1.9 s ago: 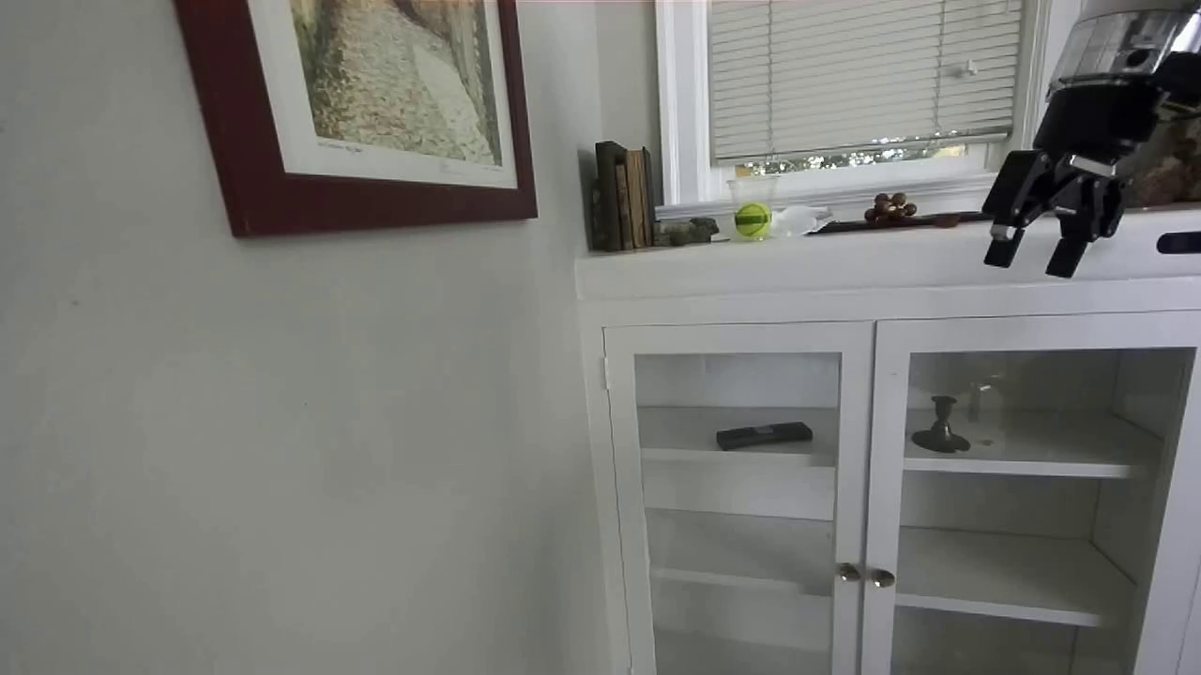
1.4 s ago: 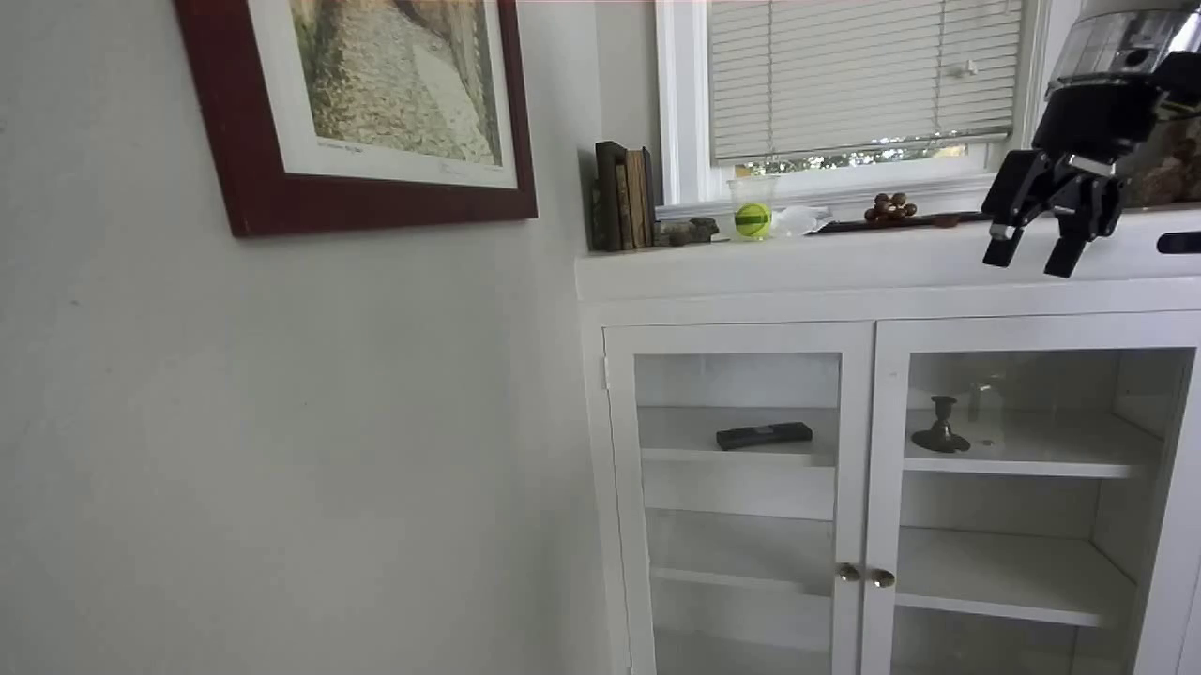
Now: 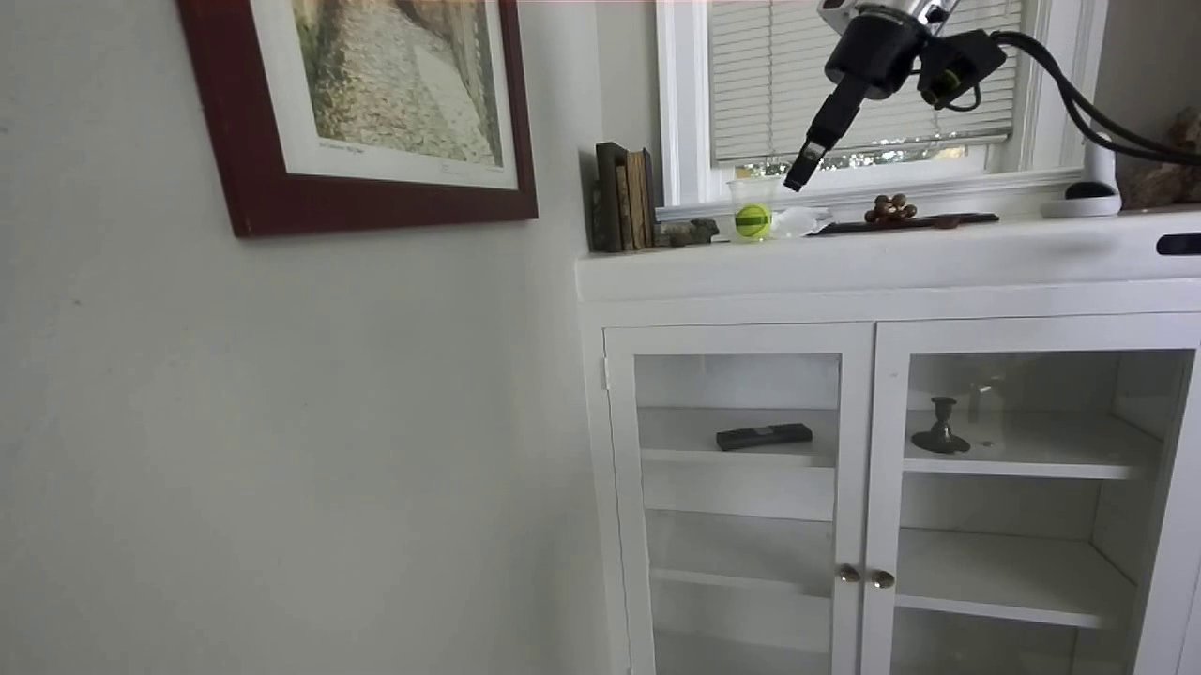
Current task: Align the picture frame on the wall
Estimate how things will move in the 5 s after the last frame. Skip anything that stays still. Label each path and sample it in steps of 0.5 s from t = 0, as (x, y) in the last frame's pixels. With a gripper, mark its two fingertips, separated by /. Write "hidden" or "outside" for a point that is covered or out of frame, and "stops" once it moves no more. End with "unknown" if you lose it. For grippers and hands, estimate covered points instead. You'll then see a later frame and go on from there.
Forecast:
gripper: (791, 190)/(795, 185) (753, 178)/(775, 173) (729, 185)/(768, 177) (728, 184)/(765, 178) (676, 168)/(708, 168) (628, 157)/(659, 165) (597, 156)/(628, 167) (574, 166)/(601, 180) (557, 171)/(580, 187) (548, 170)/(569, 187) (543, 169)/(563, 187)

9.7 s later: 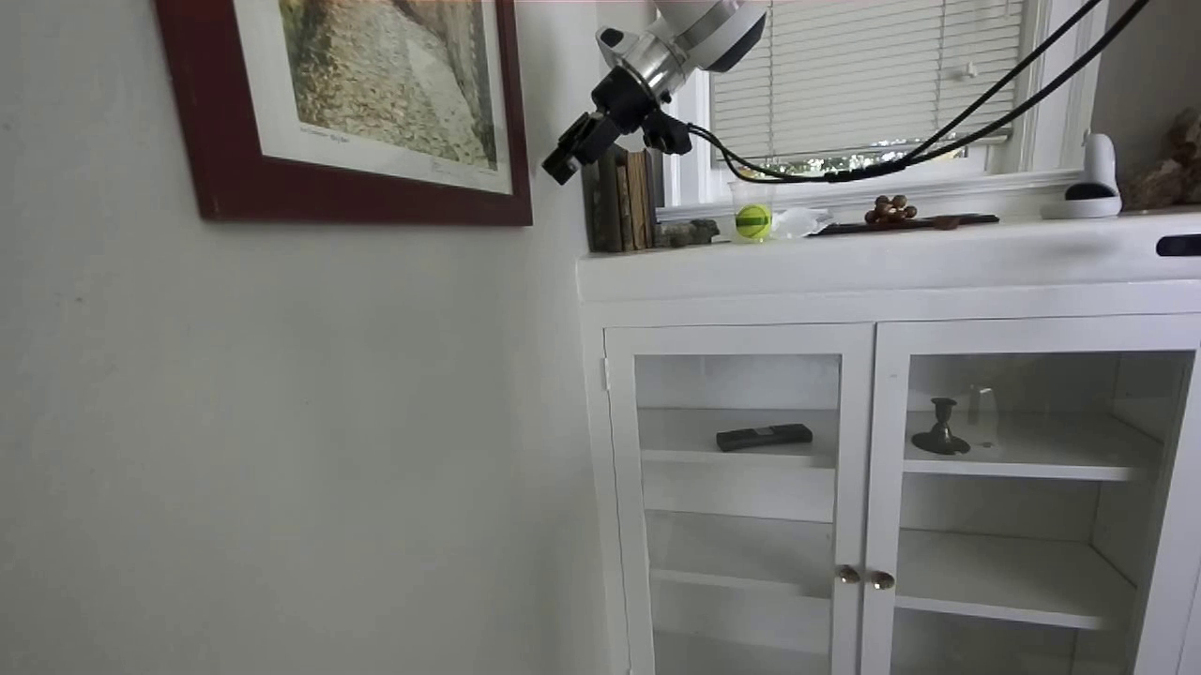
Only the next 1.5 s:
gripper: (548, 173)/(557, 182) (568, 126)/(578, 118) (606, 69)/(623, 30) (641, 52)/outside

